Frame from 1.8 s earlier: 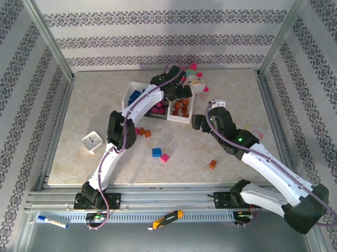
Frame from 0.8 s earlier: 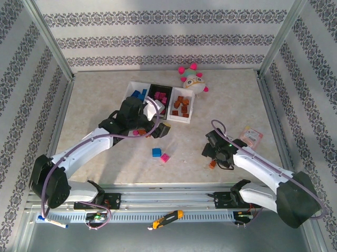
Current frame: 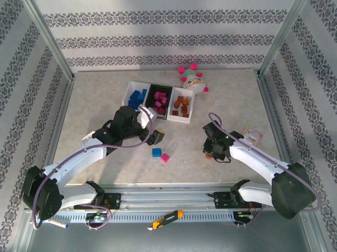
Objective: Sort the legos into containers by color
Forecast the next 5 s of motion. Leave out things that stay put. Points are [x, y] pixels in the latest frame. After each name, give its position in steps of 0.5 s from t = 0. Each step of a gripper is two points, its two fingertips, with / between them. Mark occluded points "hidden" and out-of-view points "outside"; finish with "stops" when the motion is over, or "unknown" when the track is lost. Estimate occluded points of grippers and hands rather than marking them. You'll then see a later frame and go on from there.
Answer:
orange lego brick: [209, 155] [186, 114] [179, 107] stops
blue lego brick: [156, 152] [156, 152] [156, 152] [156, 152] [156, 152] [157, 152] [154, 146] [132, 136] [110, 148] [100, 159] [100, 159]
robot's left gripper: [151, 119]/[163, 132] [140, 122]/[156, 131] [131, 127]/[150, 127] [138, 134]/[157, 132] [147, 150]/[161, 150] [154, 152]/[161, 151] [156, 140]/[162, 140] [136, 103]/[142, 102] [134, 96]/[146, 93] [111, 120]/[130, 113] [91, 162]/[107, 150]
robot's right gripper: [208, 151]/[211, 153] [183, 105]/[186, 107] [174, 94]/[185, 95] [181, 113]/[199, 111] [188, 139]/[204, 134] [190, 141]/[206, 138] [188, 139]/[205, 135] [183, 135]/[199, 132] [182, 135]/[198, 131] [173, 139]/[189, 134] [169, 141]/[184, 134]

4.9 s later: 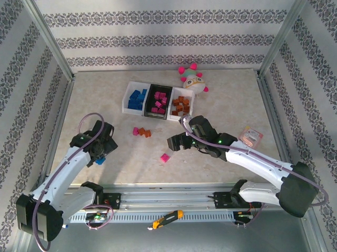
blue lego brick: [100, 159] [100, 160] [102, 155] hidden [128, 101] [132, 97] stops
robot's left gripper: [92, 158]/[110, 146] [93, 164]/[105, 151] [99, 161]/[105, 156] [109, 135]/[115, 130] [124, 103]/[129, 100] [126, 96]/[139, 91] [113, 107]/[130, 101] [108, 120]/[126, 115] [107, 120]/[126, 115] [108, 123]/[126, 119] [115, 127]/[131, 123]
robot's right gripper: [169, 141]/[185, 135] [170, 139]/[185, 132] [171, 139]/[187, 132] [171, 138]/[186, 132] [170, 139]/[186, 134] [164, 143]/[180, 136] [159, 160]/[170, 149] [162, 159]/[167, 154] [163, 155]/[167, 151] [158, 110]/[162, 108] [154, 100]/[165, 96]

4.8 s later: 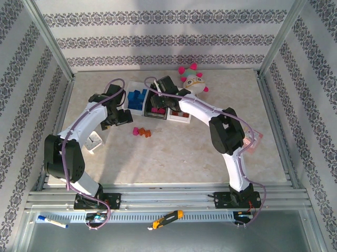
pink lego brick: [135, 131] [135, 131] [135, 132] [133, 132] [138, 122] [154, 96] [154, 100] [154, 104] stops
robot's left gripper: [110, 126]/[128, 122] [125, 130]/[137, 128] [130, 129]/[139, 127] [130, 135]/[136, 133] [135, 121]/[139, 120] [153, 91]/[158, 91] [145, 91]/[161, 88] [121, 106]/[141, 103] [106, 125]/[125, 120] [105, 125]/[124, 120] [109, 123]/[128, 126]
robot's right gripper: [155, 101]/[163, 99] [159, 108]/[171, 103] [158, 115]/[171, 110] [160, 117]/[172, 113] [162, 116]/[174, 112] [167, 119]/[180, 115] [165, 120]/[179, 116] [148, 136]/[160, 129] [143, 135]/[150, 129] [144, 136]/[151, 130] [150, 134]/[154, 131]

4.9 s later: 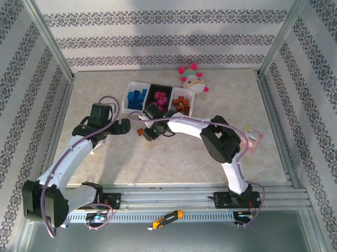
orange lego brick: [140, 132] [140, 132] [140, 132] [140, 132] hidden hidden hidden hidden [176, 107] stops
robot's left gripper: [107, 124]/[126, 124] [127, 120]/[140, 131] [132, 120]/[144, 135] [124, 128]/[137, 144] [121, 134]/[134, 150] [121, 136]/[134, 151] [125, 132]/[137, 148] [138, 124]/[149, 138] [136, 115]/[150, 128] [117, 110]/[135, 117] [102, 122]/[120, 124]
robot's right gripper: [148, 136]/[152, 132] [169, 109]/[173, 107] [169, 106]/[181, 104] [144, 126]/[155, 121] [135, 132]/[146, 126] [137, 131]/[142, 129] [148, 120]/[152, 118] [170, 96]/[175, 96] [169, 96]/[178, 95] [177, 95]/[194, 93] [215, 115]/[233, 118]

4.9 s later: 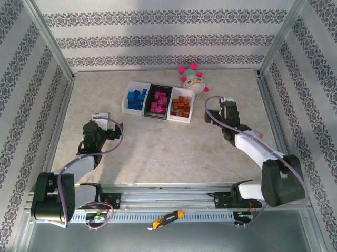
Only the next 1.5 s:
robot's right gripper: [209, 112]/[228, 113] [221, 115]/[240, 117] [220, 114]/[238, 115] [220, 112]/[238, 113]

